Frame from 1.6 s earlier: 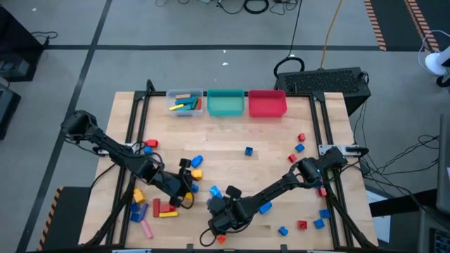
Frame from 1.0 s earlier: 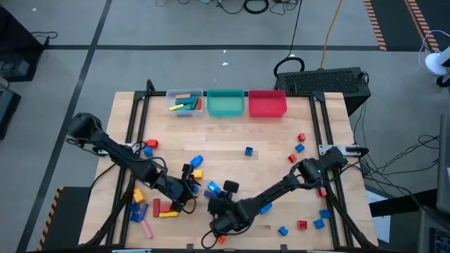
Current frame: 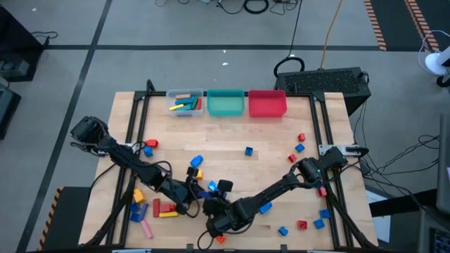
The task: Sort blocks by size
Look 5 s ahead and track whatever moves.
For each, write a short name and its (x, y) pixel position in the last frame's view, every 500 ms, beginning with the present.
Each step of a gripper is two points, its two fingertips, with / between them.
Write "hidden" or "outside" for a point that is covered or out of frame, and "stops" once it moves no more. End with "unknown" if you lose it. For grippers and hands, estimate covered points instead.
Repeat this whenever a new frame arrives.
purple stick block: (205, 194) (202, 162) (200, 130) (189, 105) hidden hidden hidden (184, 104) stops
robot's left gripper: (205, 191)/(203, 197) (204, 182)/(203, 187) (197, 128)/(199, 133) (187, 101)/(190, 104) (182, 100)/(187, 103) (178, 109)/(183, 115) (180, 147)/(181, 153) (164, 175)/(169, 178) (162, 194)/(168, 196) (152, 199)/(163, 201) (153, 201)/(164, 204)
robot's right gripper: (208, 196)/(209, 192) (212, 195)/(215, 186) (231, 169)/(236, 162) (228, 159)/(231, 151) (217, 156)/(219, 148) (204, 171)/(204, 162) (203, 193)/(201, 183) (209, 189)/(208, 179) (216, 181)/(216, 172) stops

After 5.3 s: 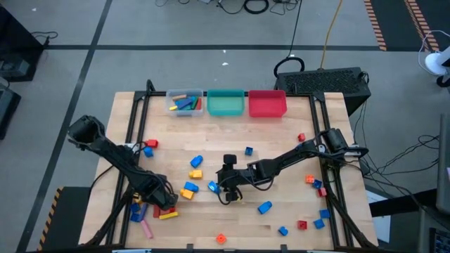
red stick block: (157, 208) (162, 192) (167, 179) hidden hidden hidden (190, 99) stops
robot's left gripper: (154, 202)/(162, 204) (161, 196)/(166, 197) (170, 163)/(175, 165) (181, 126)/(185, 127) (186, 95)/(190, 95) (181, 90)/(185, 92) (186, 94)/(191, 98) (185, 126)/(189, 132) (170, 165)/(174, 170) (159, 184)/(164, 190) (152, 203)/(158, 207)

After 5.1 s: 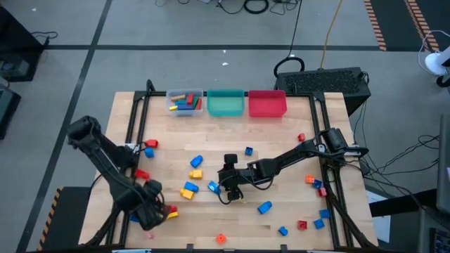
purple stick block: hidden hidden hidden hidden (147, 203) (159, 181) hidden hidden hidden hidden hidden
robot's left gripper: (151, 206)/(157, 209) (142, 211)/(148, 215) (140, 207)/(147, 211) (145, 208)/(148, 210) (153, 201)/(155, 202) (167, 167)/(168, 169) (178, 125)/(179, 126) (180, 95)/(182, 96) (180, 94)/(183, 95) (182, 96)/(185, 97) (191, 103)/(193, 105)

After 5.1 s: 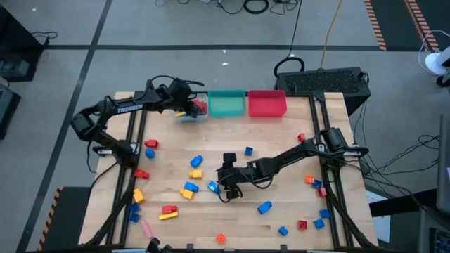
robot's left gripper: (190, 103)/(194, 105) (186, 98)/(192, 101) (176, 123)/(182, 127) (166, 158)/(172, 162) (161, 185)/(164, 192) (166, 211)/(168, 219) (168, 215)/(169, 223) (167, 210)/(169, 218) (171, 204)/(172, 213) (170, 204)/(171, 209) (179, 195)/(180, 197)

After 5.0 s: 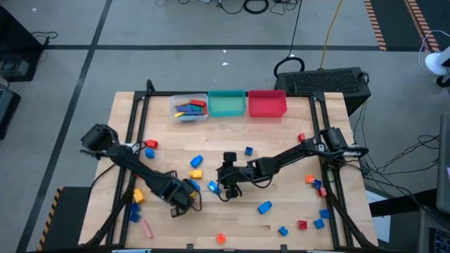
robot's left gripper: (179, 195)/(180, 197) (185, 162)/(186, 164) (185, 123)/(187, 124) (185, 102)/(187, 103) (186, 98)/(188, 101) (179, 111)/(182, 119) (170, 153)/(176, 159) (160, 195)/(168, 198) (155, 228)/(163, 231) (141, 234)/(148, 240) (138, 231)/(145, 237)

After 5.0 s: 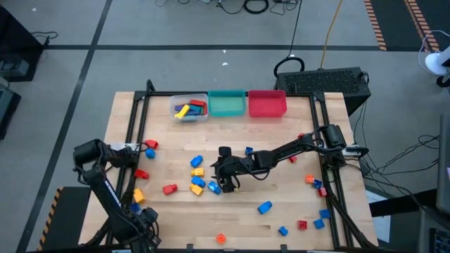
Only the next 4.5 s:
robot's left gripper: (138, 231)/(145, 237) (152, 217)/(159, 223) (157, 214)/(161, 223) (169, 202)/(165, 210) (171, 202)/(165, 209) (177, 203)/(172, 210) (176, 203)/(174, 207) (185, 170)/(185, 175) (190, 125)/(191, 129) (193, 98)/(195, 103)

